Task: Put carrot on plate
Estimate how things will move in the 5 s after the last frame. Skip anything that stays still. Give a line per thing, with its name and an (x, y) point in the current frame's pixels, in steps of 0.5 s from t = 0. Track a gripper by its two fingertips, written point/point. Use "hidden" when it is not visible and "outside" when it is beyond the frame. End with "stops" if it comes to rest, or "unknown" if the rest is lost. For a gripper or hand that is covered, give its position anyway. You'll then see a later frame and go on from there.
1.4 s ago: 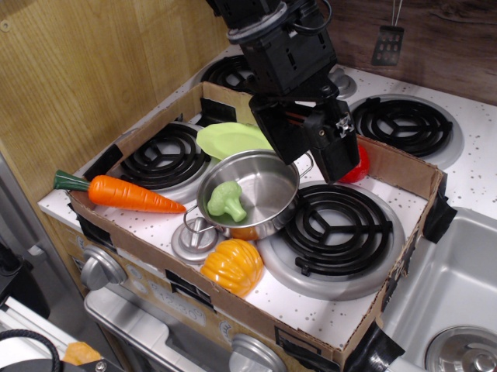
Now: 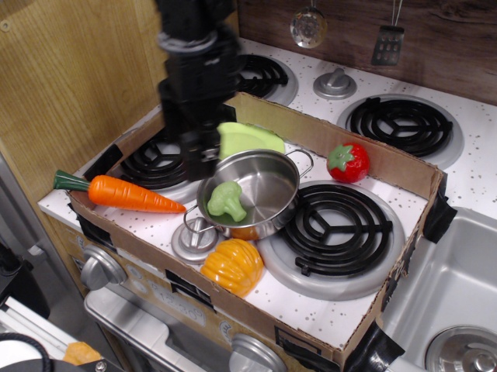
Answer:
orange toy carrot: (120, 194) (120, 194) (120, 194) (119, 191) (120, 179) (143, 95) (185, 69) (239, 90) (298, 119) (284, 115) (270, 134)
black robot gripper: (202, 177)/(177, 142) (138, 192)/(127, 155) (116, 215)/(109, 175) (113, 214)/(110, 181) (113, 204)/(113, 175) (140, 122)/(144, 94) (179, 95)/(180, 69) (226, 114)/(233, 88) (283, 143)/(292, 117) (269, 139)/(277, 114) (251, 139)/(259, 113)

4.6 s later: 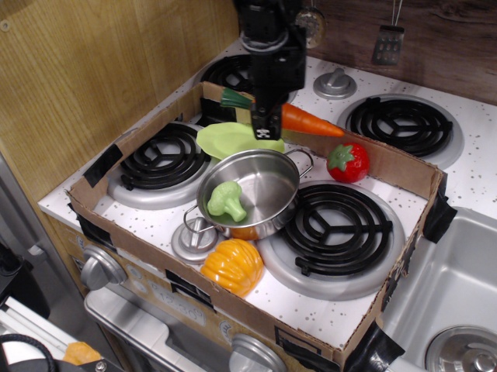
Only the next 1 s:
orange toy carrot: (281, 115) (271, 134) (272, 135)
black robot gripper: (266, 139)/(274, 113) (254, 134)/(263, 107) (270, 106)/(284, 77)

